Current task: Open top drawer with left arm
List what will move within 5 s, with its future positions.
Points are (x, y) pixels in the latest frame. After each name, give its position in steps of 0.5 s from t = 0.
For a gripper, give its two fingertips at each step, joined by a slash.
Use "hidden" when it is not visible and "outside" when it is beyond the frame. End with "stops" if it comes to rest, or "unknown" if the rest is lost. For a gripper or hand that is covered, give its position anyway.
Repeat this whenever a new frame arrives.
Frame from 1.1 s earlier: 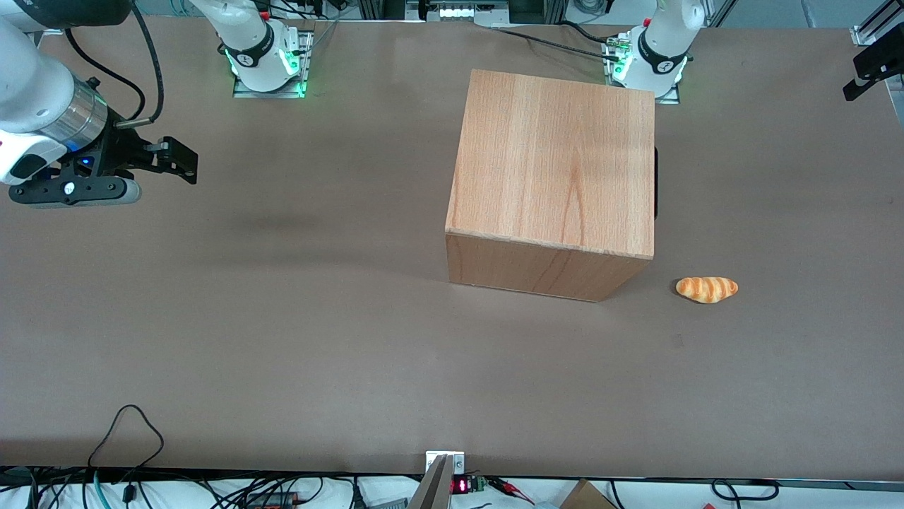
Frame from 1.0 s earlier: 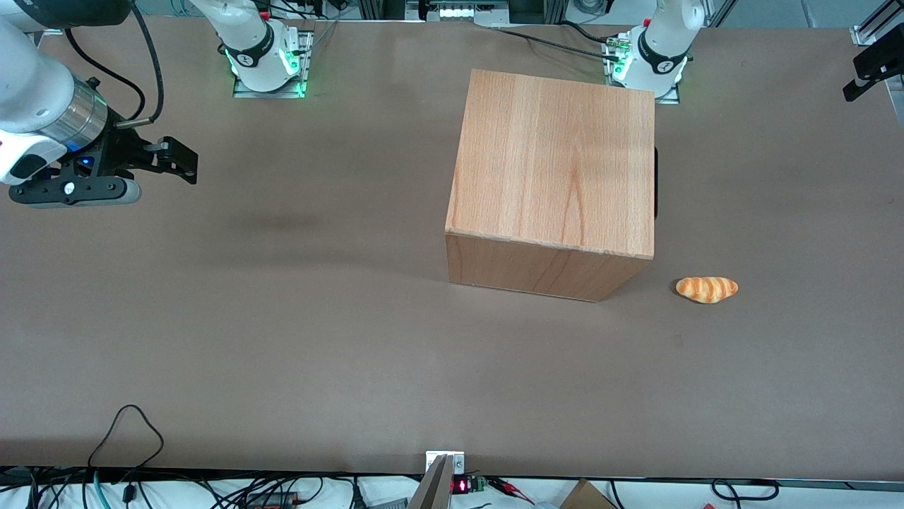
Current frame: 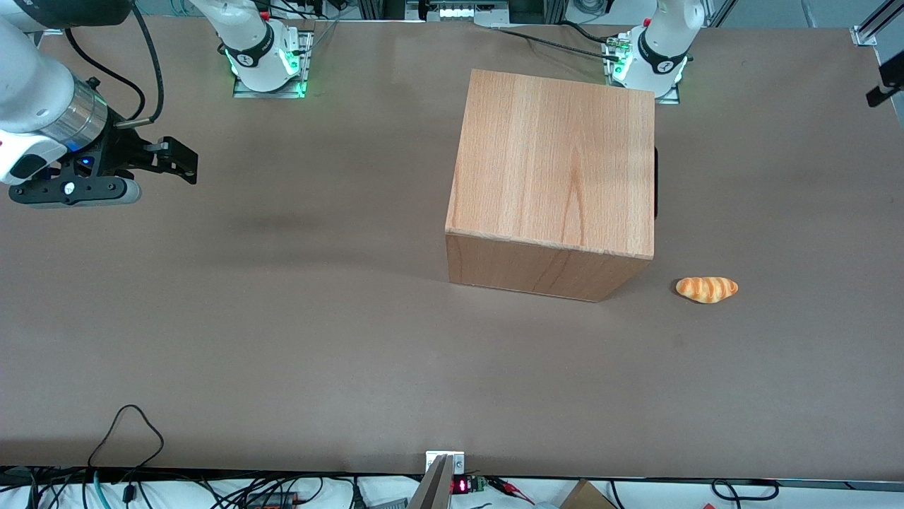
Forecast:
wooden top drawer with black handle: (593, 189) (593, 189) (593, 189) (593, 189) (593, 189) (593, 189) (593, 189) (593, 189) (593, 189) (615, 191) (642, 193)
right gripper: (867, 95)/(870, 105) (846, 121)/(848, 131) (790, 139)/(792, 147) (718, 159)/(719, 167) (674, 172)/(674, 181) (661, 177)/(661, 185) (653, 180)/(653, 188) (653, 182)/(653, 191) (653, 184)/(653, 192) (674, 193)/(674, 202) (703, 196)/(703, 204)

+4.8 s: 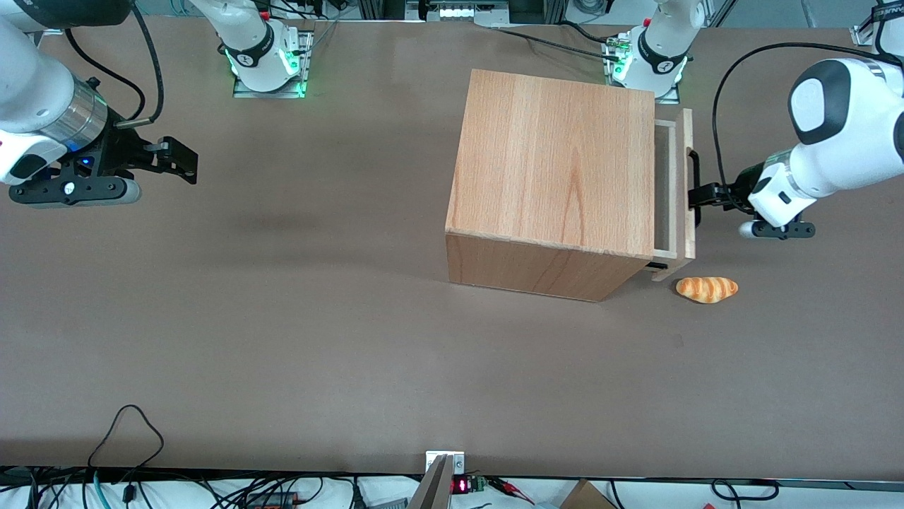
wooden top drawer with black handle: (630, 192) (658, 195) (686, 198) (706, 199) stops
right gripper: (689, 195)/(689, 204) (720, 197)/(720, 205) (751, 195)/(751, 204) (773, 192)/(773, 201) (790, 188)/(790, 197) (813, 178)/(814, 187) (836, 168)/(838, 178) (853, 160)/(856, 170) (832, 162)/(834, 174) (813, 159)/(816, 170) (820, 154)/(823, 165)

